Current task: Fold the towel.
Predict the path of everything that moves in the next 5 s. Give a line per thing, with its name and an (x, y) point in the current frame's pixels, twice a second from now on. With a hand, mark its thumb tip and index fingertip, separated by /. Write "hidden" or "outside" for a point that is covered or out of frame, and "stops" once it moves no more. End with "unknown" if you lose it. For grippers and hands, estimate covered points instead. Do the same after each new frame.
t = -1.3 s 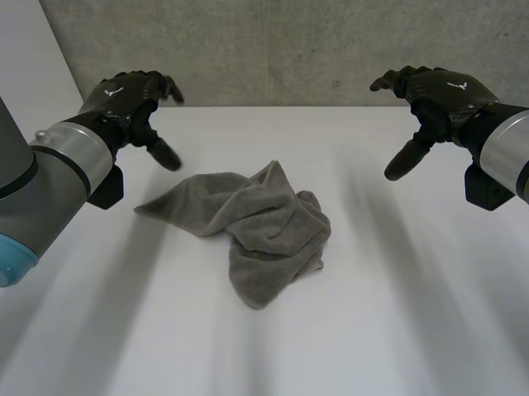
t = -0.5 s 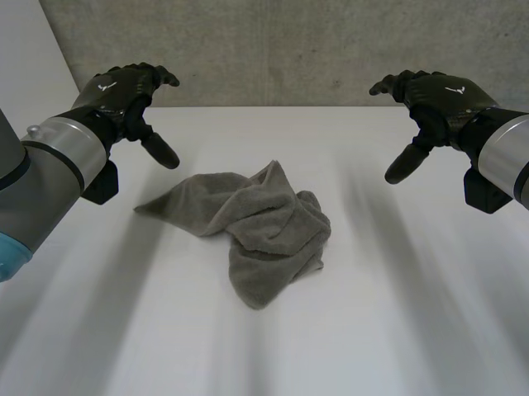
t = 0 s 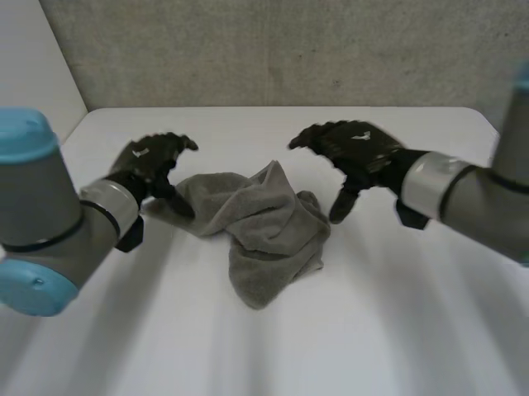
gray towel: (252, 227) (248, 236) (243, 245) (239, 252) (235, 253) (231, 254) (238, 257) (243, 259) (241, 259) (223, 87) (246, 233)
left robot hand: (191, 215)/(196, 148) (195, 239)/(202, 186) (199, 262)/(208, 225) (200, 283)/(211, 258) (189, 295)/(200, 270) (179, 302)/(190, 276) (178, 298)/(190, 273) (173, 289)/(183, 265) (153, 261)/(159, 239) (121, 56)/(124, 40) (176, 275)/(186, 252)
right robot hand: (333, 219)/(290, 146) (333, 234)/(283, 165) (334, 249)/(276, 185) (329, 261)/(268, 205) (305, 265)/(258, 227) (293, 258)/(263, 234) (300, 275)/(253, 240) (310, 293)/(251, 250) (331, 304)/(282, 271) (351, 33)/(350, 15) (364, 290)/(318, 233)

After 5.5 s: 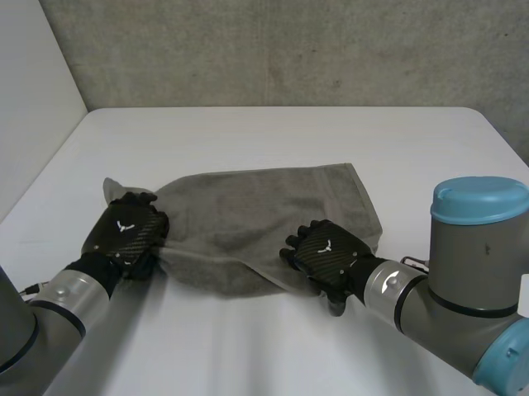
gray towel: (250, 230) (250, 228) (251, 226) (245, 227) (238, 229) (237, 229) (237, 227) (239, 223) (246, 216) (241, 226) (236, 237)
left robot hand: (155, 259)/(163, 237) (153, 262)/(162, 238) (151, 265)/(162, 240) (162, 271)/(182, 229) (181, 291)/(209, 235) (196, 308)/(221, 261) (203, 293)/(222, 257) (202, 277)/(216, 258) (178, 243)/(187, 224) (172, 256)/(182, 236) (165, 270)/(178, 247)
right robot hand: (336, 311)/(283, 255) (359, 286)/(323, 248) (381, 260)/(363, 240) (390, 243)/(379, 230) (389, 237)/(378, 225) (389, 238)/(379, 226) (391, 232)/(382, 219) (388, 219)/(380, 206) (390, 215)/(382, 203) (367, 237)/(334, 207) (343, 259)/(285, 211)

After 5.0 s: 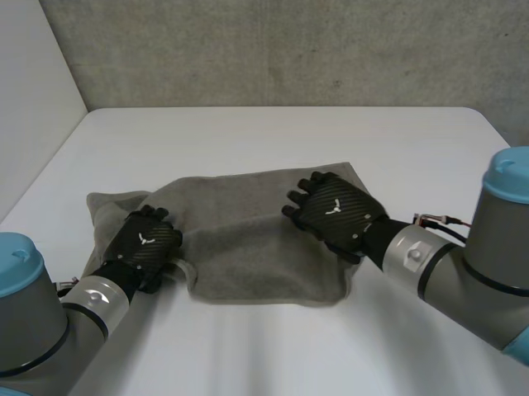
gray towel: (236, 237) (246, 232) (256, 226) (259, 222) (257, 223) (260, 222) (264, 222) (267, 183) (271, 146) (279, 201) (282, 204)
left robot hand: (165, 270)/(178, 247) (170, 237)/(180, 216) (175, 204)/(183, 185) (164, 187)/(171, 172) (171, 227)/(180, 207) (163, 239)/(171, 218) (158, 223)/(165, 206) (159, 189)/(169, 173) (157, 168)/(169, 150) (153, 224)/(162, 205) (148, 226)/(157, 207)
right robot hand: (343, 259)/(285, 211) (339, 280)/(295, 226) (334, 302)/(306, 241) (338, 291)/(321, 259) (368, 249)/(356, 234) (395, 224)/(384, 212) (394, 220)/(381, 208) (387, 190)/(375, 176) (391, 164)/(380, 148) (407, 226)/(395, 212) (424, 227)/(413, 213)

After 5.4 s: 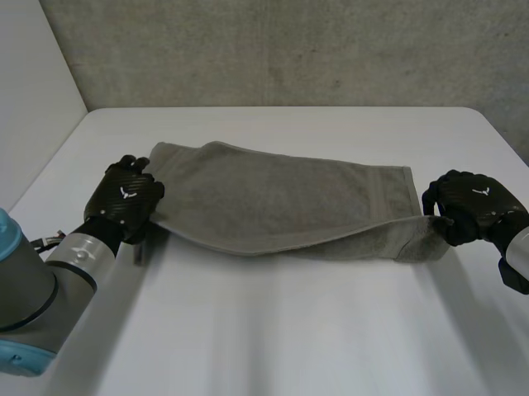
gray towel: (284, 205) (284, 204) (282, 192) (285, 207) (284, 229) (280, 232) (278, 229) stops
left robot hand: (145, 227)/(154, 208) (134, 238)/(143, 218) (109, 186)/(116, 169) (99, 165)/(105, 148) (114, 187)/(122, 171) (129, 197)/(137, 180) (133, 196)/(141, 178) (131, 200)/(145, 163) (136, 197)/(152, 139) (136, 217)/(148, 158) (139, 238)/(149, 179)
right robot hand: (438, 227)/(428, 214) (442, 221)/(434, 210) (468, 181)/(459, 169) (480, 153)/(470, 141) (453, 178)/(442, 166) (427, 193)/(414, 178) (418, 193)/(404, 176) (413, 209)/(397, 167) (424, 224)/(399, 161) (427, 264)/(397, 198) (427, 268)/(403, 223)

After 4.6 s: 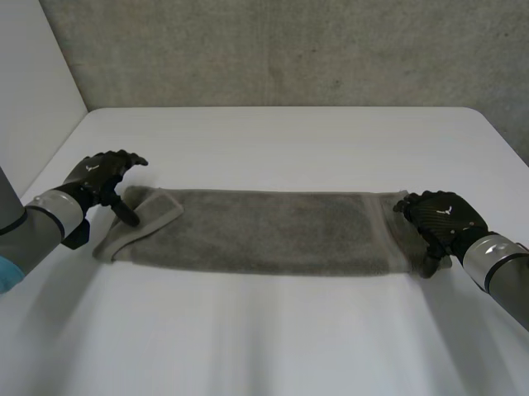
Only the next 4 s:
gray towel: (274, 232) (274, 232) (271, 229) (277, 230) (283, 232) (289, 233) (292, 240) (295, 247) (298, 253)
left robot hand: (136, 223)/(146, 163) (140, 242)/(150, 182) (121, 237)/(125, 180) (124, 234)/(129, 174) (127, 232)/(134, 169) (130, 229)/(138, 163) (165, 225)/(176, 153) (200, 221)/(215, 143) (235, 216)/(253, 133)
right robot hand: (427, 273)/(396, 208) (427, 267)/(405, 227) (429, 252)/(414, 229) (442, 250)/(428, 227) (455, 248)/(443, 225) (469, 245)/(457, 223) (427, 247)/(406, 207) (385, 249)/(355, 192) (344, 252)/(303, 177)

